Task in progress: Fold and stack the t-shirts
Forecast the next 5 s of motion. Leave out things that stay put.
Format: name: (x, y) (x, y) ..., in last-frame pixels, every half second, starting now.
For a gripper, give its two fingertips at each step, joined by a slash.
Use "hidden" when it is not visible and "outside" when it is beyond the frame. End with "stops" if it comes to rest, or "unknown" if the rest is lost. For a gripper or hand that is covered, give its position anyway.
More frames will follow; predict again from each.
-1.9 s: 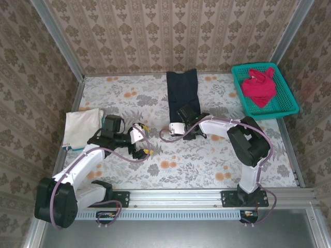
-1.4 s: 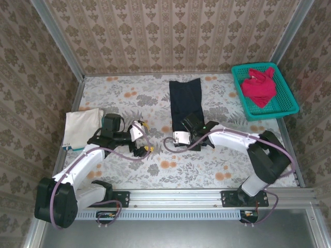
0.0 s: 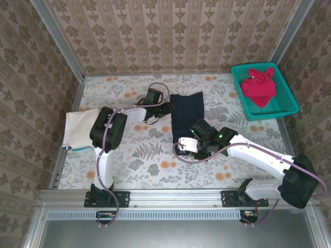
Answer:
navy t-shirt: (188, 125) (188, 121) (189, 118) (190, 114) (189, 112) (188, 110) (187, 107) (187, 106) (187, 106) (187, 106) (184, 109)
robot's left gripper: (169, 111)/(173, 109) (174, 110)/(174, 110) (173, 110)/(173, 110) (173, 110)/(173, 110) (173, 110)/(173, 110) (173, 111)/(173, 111) (173, 111)/(173, 111) (173, 111)/(173, 111) (163, 113)/(167, 110) (162, 109)/(170, 103) (164, 110)/(171, 104)
robot's right gripper: (192, 152)/(192, 152) (192, 149)/(192, 149) (191, 121)/(191, 121) (190, 100)/(190, 100) (188, 97)/(188, 97) (186, 94)/(186, 94) (183, 90)/(183, 90) (178, 96)/(183, 83) (189, 83)/(202, 78) (197, 99)/(201, 100) (190, 105)/(199, 108)

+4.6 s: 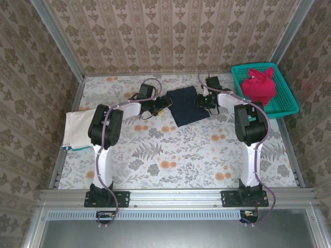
navy t-shirt: (187, 106) (183, 110) (184, 110) (184, 110) (185, 110) (183, 111) (182, 111) (157, 117) (124, 124) (100, 124) (87, 122)
robot's left gripper: (163, 110)/(171, 104) (164, 110)/(171, 105) (170, 109)/(173, 107) (169, 109)/(176, 105) (168, 112)/(177, 108) (173, 114)/(179, 110) (176, 112)/(176, 112) (149, 118)/(149, 118) (116, 120)/(117, 120) (95, 122)/(96, 122) (81, 117)/(82, 117)
robot's right gripper: (196, 104)/(200, 105) (190, 102)/(200, 104) (193, 92)/(195, 93) (192, 94)/(202, 96) (192, 107)/(202, 109) (190, 108)/(195, 110) (186, 107)/(197, 110) (166, 118)/(177, 111) (131, 129)/(137, 113) stops

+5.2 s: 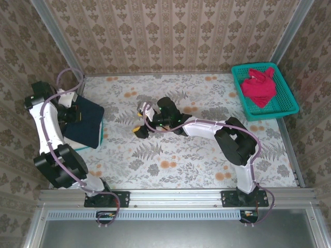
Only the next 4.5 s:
folded white t-shirt: (82, 129) (82, 129) (82, 129) (82, 129) (82, 129) (86, 127) (89, 126) stops
folded teal t-shirt: (83, 131) (83, 131) (83, 131) (83, 131) (83, 131) (86, 129) (90, 128) stops
robot's left gripper: (78, 118)/(78, 118) (70, 118)/(71, 118) (69, 122)/(71, 122) (64, 126)/(82, 122) (67, 120)/(84, 112) (81, 124)/(94, 113) (84, 115)/(99, 106) (109, 111)/(126, 110) (114, 104)/(132, 107) (103, 118)/(120, 119)
robot's right gripper: (133, 130)/(139, 115) (133, 134)/(139, 120) (133, 134)/(139, 120) (134, 132)/(140, 118) (135, 132)/(141, 118) (136, 132)/(142, 119) (141, 128)/(148, 116) (167, 110)/(180, 101) (208, 98)/(226, 96) (222, 105)/(241, 105)

